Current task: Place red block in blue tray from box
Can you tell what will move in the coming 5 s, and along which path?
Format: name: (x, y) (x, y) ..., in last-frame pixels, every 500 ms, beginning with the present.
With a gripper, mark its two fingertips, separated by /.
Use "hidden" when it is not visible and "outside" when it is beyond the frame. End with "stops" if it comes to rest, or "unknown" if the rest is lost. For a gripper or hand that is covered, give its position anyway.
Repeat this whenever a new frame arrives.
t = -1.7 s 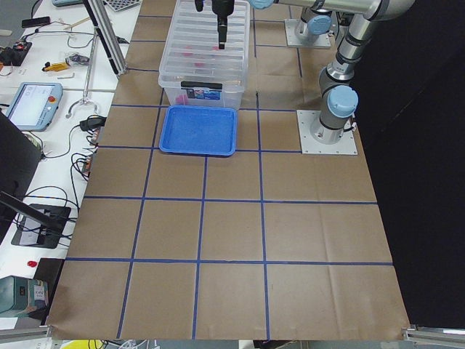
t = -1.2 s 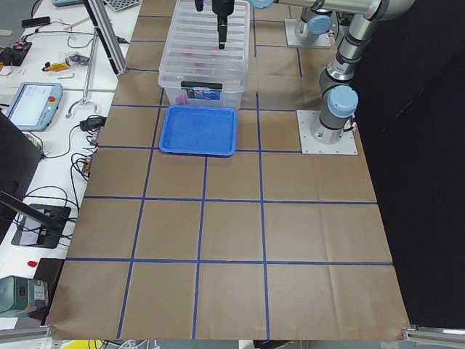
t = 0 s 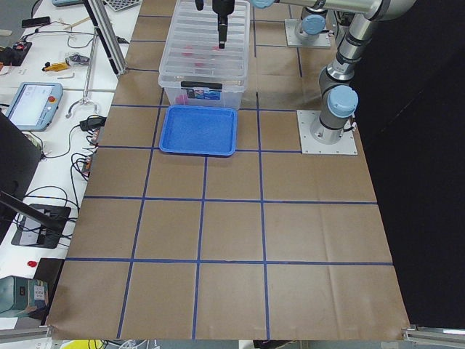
clear plastic box lid: (208, 36) (208, 36) (208, 35) (208, 33) (208, 31) (209, 28) (209, 24) (210, 20) (211, 16) (212, 13) (212, 11)
robot's left gripper: (222, 48)/(222, 34) (222, 48)/(221, 34) (221, 48)/(221, 34) (222, 49)/(222, 35) (221, 49)/(221, 35) (217, 49)/(225, 37) (211, 53)/(227, 44) (210, 54)/(230, 48) (205, 53)/(226, 51) (202, 50)/(223, 50) (202, 57)/(221, 56)
robot's right gripper: outside (222, 0)/outside (224, 4)/outside (224, 3)/outside (224, 3)/outside (225, 0)/outside outside outside outside outside outside

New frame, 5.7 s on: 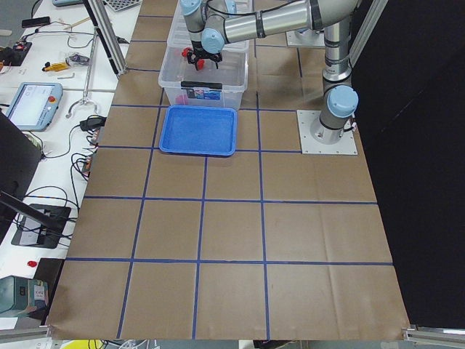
red block: hidden hidden hidden hidden hidden hidden (205, 63) (203, 75) (199, 95) (198, 112) (201, 119)
robot's left gripper: (199, 71)/(217, 69) (198, 81)/(215, 80) (198, 89)/(215, 89) (202, 92)/(211, 92) (200, 88)/(207, 88) (200, 79)/(207, 79) (202, 65)/(210, 65) (203, 78)/(211, 77) (197, 100)/(205, 100) (197, 116)/(204, 116) (201, 126)/(209, 126)

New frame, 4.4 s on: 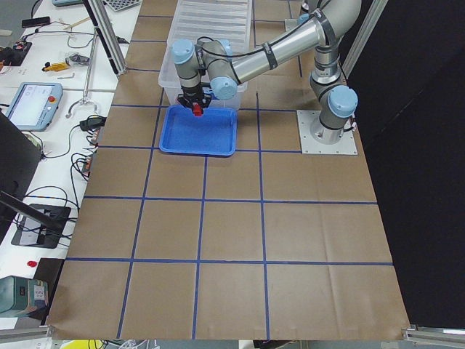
red block: (197, 110) (200, 117) (203, 124) (206, 131) stops
clear plastic box lid: (212, 11) (212, 11) (212, 11) (212, 11) (212, 11) (211, 12) (211, 16) (210, 20) (210, 24) (209, 28) (209, 31)
robot's left gripper: (196, 113)/(203, 113) (200, 124)/(208, 124) (203, 130)/(210, 130) (197, 128)/(214, 127) (200, 114)/(218, 111) (206, 87)/(226, 80) (212, 64)/(231, 54) (216, 52)/(231, 40) (216, 43)/(224, 29) (216, 40)/(218, 26) (214, 42)/(215, 27)

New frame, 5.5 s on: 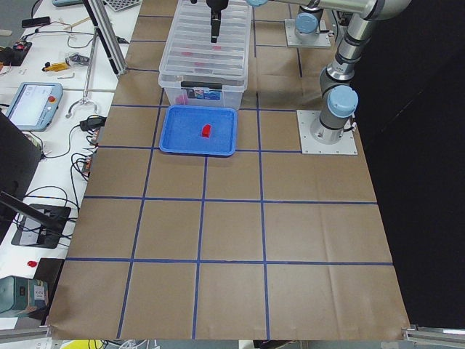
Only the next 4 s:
robot's right gripper: (230, 1)/outside (230, 2)/outside (230, 4)/outside (228, 0)/outside outside outside outside stops

